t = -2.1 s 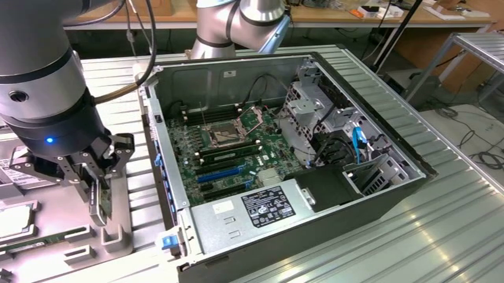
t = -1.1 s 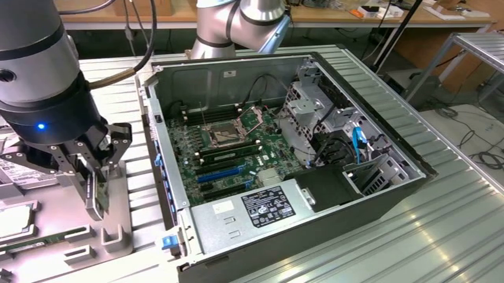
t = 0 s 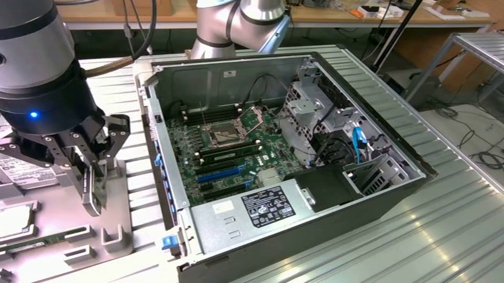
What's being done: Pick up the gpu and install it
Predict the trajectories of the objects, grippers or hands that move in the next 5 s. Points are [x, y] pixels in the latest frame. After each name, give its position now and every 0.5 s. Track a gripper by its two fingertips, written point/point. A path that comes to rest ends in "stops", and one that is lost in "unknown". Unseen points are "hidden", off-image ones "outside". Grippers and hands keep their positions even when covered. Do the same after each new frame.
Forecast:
graphics card: [94, 177] [92, 174] [91, 172] [91, 170] [90, 169] [90, 167] [88, 165] [88, 163] [87, 161] [86, 159] [85, 156]
gripper: [99, 171]/[85, 174] [97, 169]/[83, 171] [96, 166]/[82, 168] [95, 164]/[81, 166] [94, 162]/[80, 164] [94, 161]/[79, 163] [93, 159]/[78, 161] [92, 157]/[77, 159] [91, 155]/[76, 157] [90, 153]/[75, 155] [89, 150]/[74, 153]

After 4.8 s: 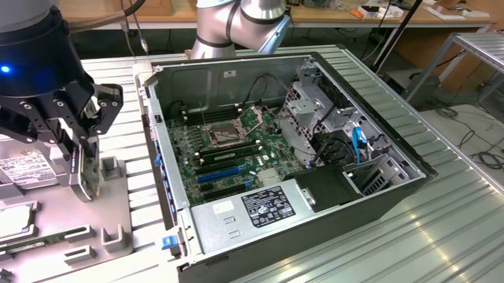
graphics card: [85, 157] [84, 155] [83, 153] [82, 150] [81, 148] [80, 146] [78, 143] [77, 141] [76, 139] [75, 136] [74, 133]
gripper: [90, 152]/[74, 154] [88, 149]/[73, 151] [87, 147]/[72, 149] [86, 145]/[71, 147] [86, 143]/[70, 145] [85, 141]/[68, 143] [83, 138]/[67, 140] [82, 136]/[66, 138] [81, 132]/[64, 134] [80, 130]/[63, 132] [78, 127]/[61, 129]

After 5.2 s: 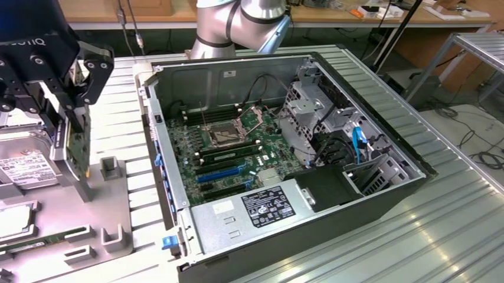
graphics card: [73, 132] [72, 129] [70, 126] [69, 124] [68, 121] [69, 121] [71, 120] [75, 120] [79, 119] [83, 118] [87, 118]
gripper: [78, 126]/[60, 128] [76, 123]/[59, 125] [75, 120]/[57, 122] [73, 116]/[55, 118] [72, 114]/[54, 116] [73, 114]/[55, 116] [76, 114]/[58, 115] [79, 113]/[61, 115] [83, 113]/[65, 114] [87, 112]/[70, 114] [92, 112]/[74, 113]

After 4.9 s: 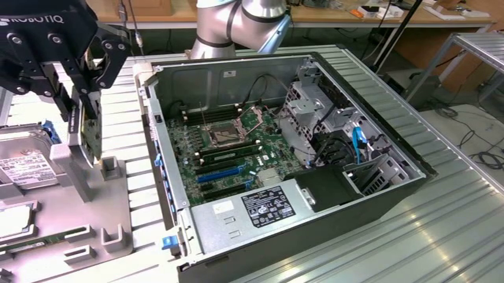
graphics card: [86, 118] [91, 117] [96, 117] [100, 116] [104, 115] [108, 114] [112, 114] [117, 113] [122, 112] [127, 111] [131, 110]
gripper: [90, 112]/[72, 114] [95, 111]/[77, 113] [100, 111]/[83, 112] [104, 110]/[87, 112] [109, 109]/[92, 111] [113, 109]/[96, 111] [118, 108]/[102, 110] [122, 108]/[106, 109] [126, 107]/[110, 109] [131, 106]/[115, 108] [135, 106]/[119, 107]

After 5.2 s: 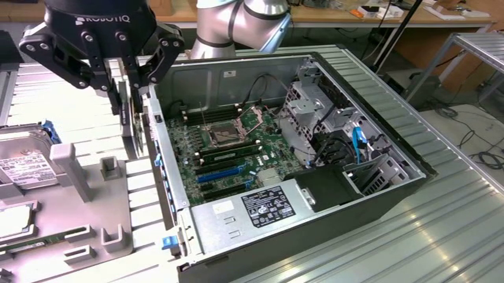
graphics card: [132, 110] [138, 110] [141, 110] [144, 109] [149, 109] [153, 108] [158, 107] [162, 107] [167, 106] [171, 106] [176, 105]
gripper: [136, 106]/[120, 107] [142, 105]/[126, 106] [146, 104]/[131, 106] [150, 104]/[135, 105] [154, 103]/[139, 105] [158, 103]/[143, 104] [163, 102]/[149, 104] [168, 102]/[153, 103] [173, 101]/[158, 102] [177, 100]/[163, 102] [182, 100]/[168, 101]

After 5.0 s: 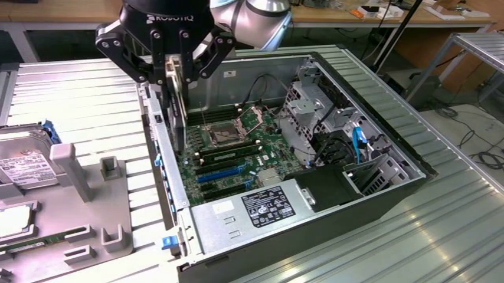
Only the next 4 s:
graphics card: [176, 105] [181, 104] [186, 104] [191, 103] [196, 102] [202, 102] [208, 101] [213, 100] [217, 100]
gripper: [182, 100]/[168, 101] [187, 99]/[173, 100] [191, 98]/[177, 100] [196, 98]/[182, 99] [201, 97]/[187, 98] [206, 97]/[193, 98] [210, 96]/[197, 97] [217, 95]/[204, 96] [221, 95]/[208, 96]

